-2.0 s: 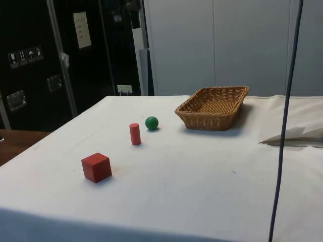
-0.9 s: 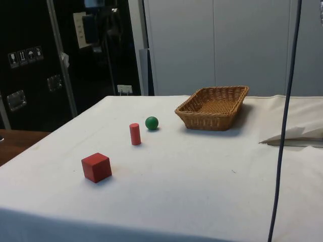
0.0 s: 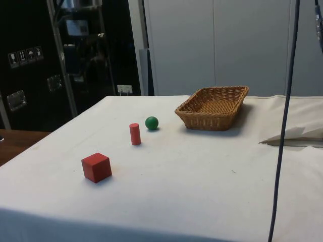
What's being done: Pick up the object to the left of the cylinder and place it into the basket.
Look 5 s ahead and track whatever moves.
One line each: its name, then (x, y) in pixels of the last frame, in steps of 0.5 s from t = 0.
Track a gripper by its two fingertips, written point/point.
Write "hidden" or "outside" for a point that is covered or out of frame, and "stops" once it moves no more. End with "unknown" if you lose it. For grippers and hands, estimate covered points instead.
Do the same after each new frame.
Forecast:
red cube: (96, 167) (96, 167) (96, 167) (96, 167) (96, 167) (96, 167) (95, 169) (96, 166) (105, 152) (116, 136) (125, 121)
black two-finger gripper: (84, 92)/(104, 81) (78, 109)/(99, 96) (75, 126)/(98, 111) (75, 147)/(99, 130) (77, 166)/(101, 148) (81, 177)/(106, 158) (88, 177)/(102, 162) (90, 174)/(104, 159) (99, 160)/(113, 146) (112, 144)/(123, 131) (121, 128)/(132, 115)

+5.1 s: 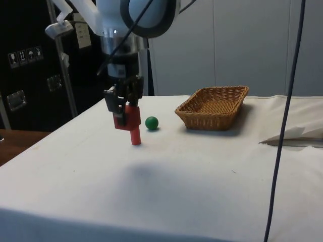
red cube: (127, 117) (137, 104) (147, 94) (155, 90) (163, 88) (173, 86) (182, 84) (193, 84) (203, 85) (214, 89) (219, 93)
black two-finger gripper: (122, 125)/(134, 112) (133, 110)/(144, 99) (143, 100)/(153, 90) (152, 95)/(161, 86) (160, 93)/(168, 84) (171, 91)/(177, 82) (181, 89)/(186, 81) (192, 89)/(195, 81) (202, 90)/(205, 82) (214, 94)/(215, 85) (219, 98)/(219, 89)

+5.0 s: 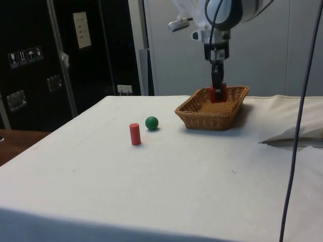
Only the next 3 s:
red cube: (219, 93) (217, 97) (218, 102) (224, 107) stops
black two-finger gripper: (219, 98)/(219, 89) (217, 102)/(217, 93) (217, 107)/(217, 97) (217, 111)/(217, 96) (214, 107)/(215, 93) (210, 99)/(213, 87) (202, 91)/(204, 81)

